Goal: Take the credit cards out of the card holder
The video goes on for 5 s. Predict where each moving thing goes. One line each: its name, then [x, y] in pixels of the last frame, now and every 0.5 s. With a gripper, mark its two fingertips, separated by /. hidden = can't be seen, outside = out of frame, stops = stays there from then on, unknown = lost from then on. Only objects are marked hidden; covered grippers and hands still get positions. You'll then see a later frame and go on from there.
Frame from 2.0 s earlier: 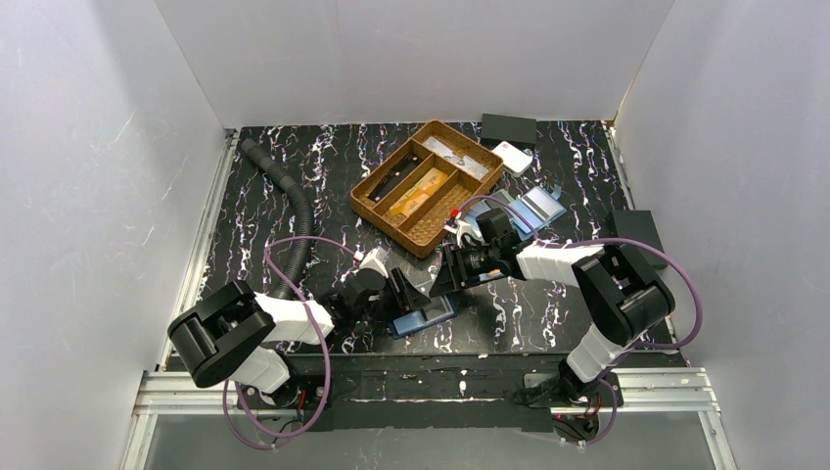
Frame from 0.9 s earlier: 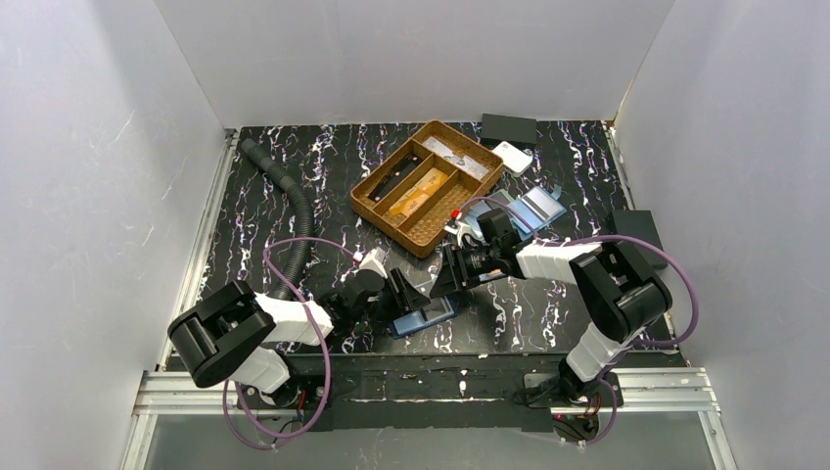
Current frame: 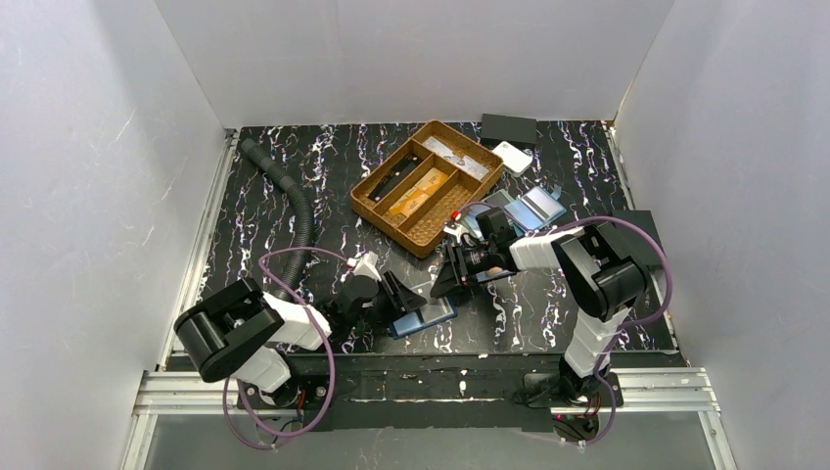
black credit card: [431, 305] [424, 305] [419, 306] [408, 310] [404, 306] [393, 293] [382, 276] [376, 229] [374, 196] [379, 185] [383, 184]
robot's left gripper: [417, 306]/[426, 300] [417, 306]/[420, 303] [418, 306]/[419, 305] [411, 310]/[412, 309] [407, 307]/[408, 307] [386, 307]/[387, 306] [376, 294]/[376, 294] [375, 247]/[376, 248] [371, 193]/[372, 194] [376, 169]/[377, 170] [381, 173]/[382, 173]
robot's right gripper: [430, 294]/[435, 296] [431, 296]/[433, 297] [432, 296]/[433, 296] [429, 297]/[431, 297] [430, 295]/[432, 295] [433, 290]/[436, 289] [456, 284]/[457, 276] [493, 269]/[494, 258] stops

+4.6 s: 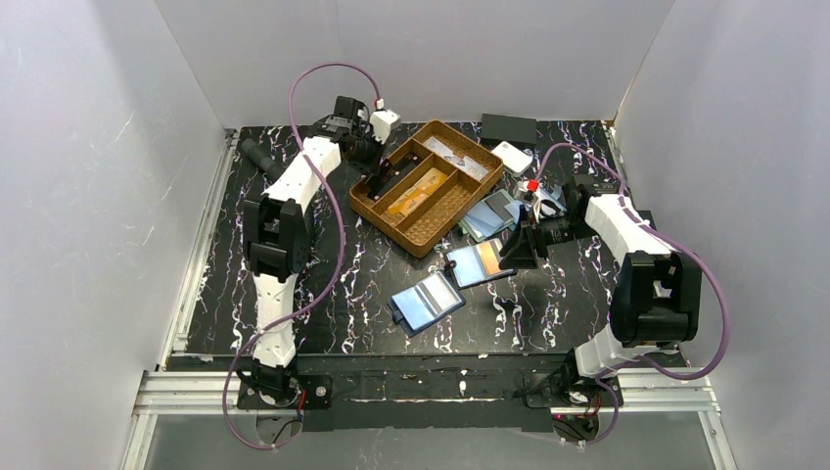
robot's left gripper: [377, 172]/[377, 172] [386, 176]/[388, 177] [373, 162]/[383, 165] [339, 190]/[368, 194] [342, 276]/[363, 273] [349, 298]/[366, 292] [357, 306]/[372, 296] [391, 329]/[414, 326] [404, 331]/[432, 331] [412, 328]/[439, 328] [420, 329]/[448, 326]
robot's right gripper: [498, 265]/[499, 253] [498, 265]/[499, 254] [499, 266]/[499, 254] [520, 261]/[522, 248] [527, 272]/[538, 250] [530, 260]/[546, 240] [520, 254]/[533, 235] [515, 262]/[526, 244] [515, 262]/[527, 243] [515, 262]/[527, 243] [505, 267]/[513, 249]

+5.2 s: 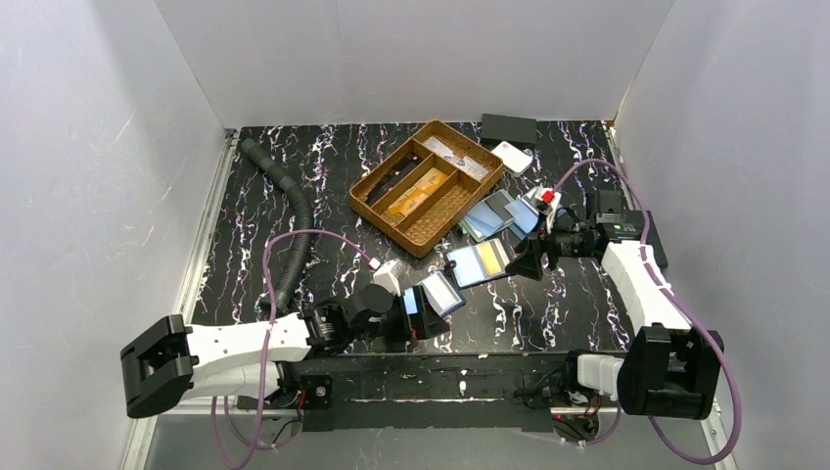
robot's left gripper: [420, 328]/[449, 326] [418, 315]/[443, 311] [418, 307]/[439, 304] [420, 306]/[434, 303] [419, 305]/[427, 303] [423, 302]/[429, 301] [426, 302]/[432, 301] [415, 307]/[435, 300] [421, 302]/[440, 288] [422, 300]/[438, 283] [422, 301]/[433, 290]
robot's right gripper: [504, 268]/[513, 250] [468, 284]/[470, 277] [449, 285]/[455, 279] [444, 287]/[450, 285] [445, 290]/[450, 288] [444, 293]/[449, 292] [443, 299]/[443, 299] [443, 301]/[443, 301] [439, 304]/[441, 303] [437, 306]/[439, 304] [434, 314]/[435, 311]

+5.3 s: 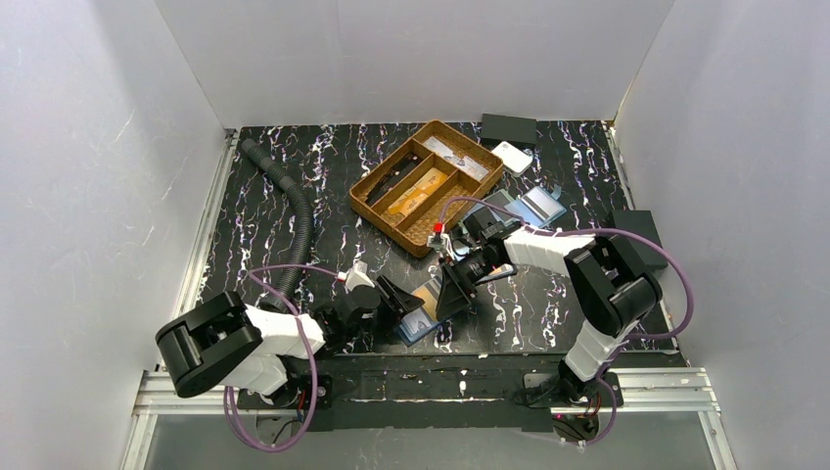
blue card holder: [424, 309] [423, 310] [420, 313] [415, 306] [434, 303] [435, 301] [440, 298] [434, 302] [425, 310] [418, 316] [416, 316]
silver credit card: [412, 318] [410, 319] [409, 319] [411, 308] [432, 306] [436, 303] [440, 300] [442, 303] [453, 299] [464, 273] [467, 203]
robot's left gripper: [412, 310]/[422, 300] [406, 315]/[414, 307] [406, 314]/[406, 314] [411, 305]/[412, 305] [435, 302]/[436, 303] [437, 299]/[437, 299] [437, 296]/[438, 296] [427, 299]/[428, 299] [411, 308]/[412, 308] [374, 312]/[394, 304] [351, 288]/[382, 287]
robot's right gripper: [436, 318]/[435, 312] [438, 321]/[439, 315] [439, 322]/[440, 316] [443, 312]/[440, 304] [446, 296]/[444, 289] [445, 296]/[445, 290] [444, 294]/[444, 294] [445, 297]/[445, 297] [458, 303]/[458, 303] [477, 274]/[477, 274] [476, 200]/[476, 200]

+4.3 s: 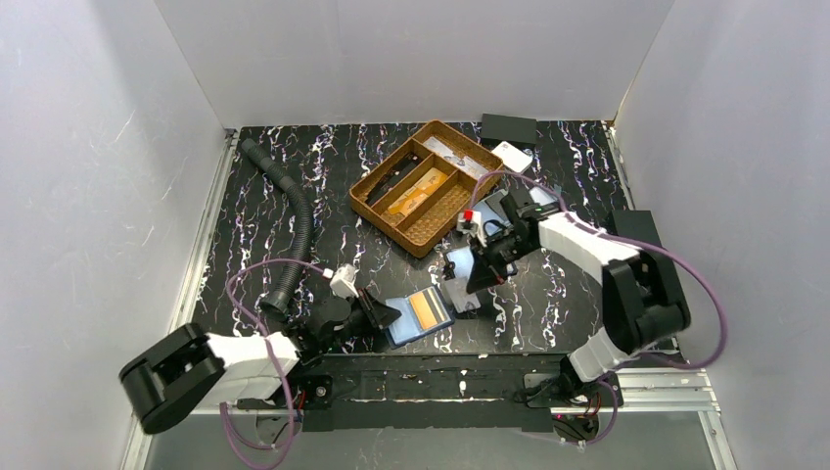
silver credit card: [462, 295] [469, 227] [461, 149] [474, 132] [475, 143] [474, 159] stops
robot's left gripper: [397, 311]/[399, 311] [357, 304]/[386, 296] [347, 269]/[381, 268] [334, 268]/[371, 265] [329, 274]/[366, 269] [331, 281]/[367, 273] [331, 283]/[366, 274] [332, 285]/[364, 274] [348, 292]/[379, 280] [342, 283]/[375, 271] [326, 287]/[362, 274]
robot's right gripper: [466, 290]/[466, 290] [477, 230]/[477, 230] [474, 182]/[474, 182] [471, 140]/[471, 140] [483, 135]/[483, 135] [481, 147]/[481, 147] [475, 158]/[481, 151] [485, 140]/[500, 125] [526, 159]/[548, 141] [557, 199]/[583, 191] [557, 217]/[586, 212]

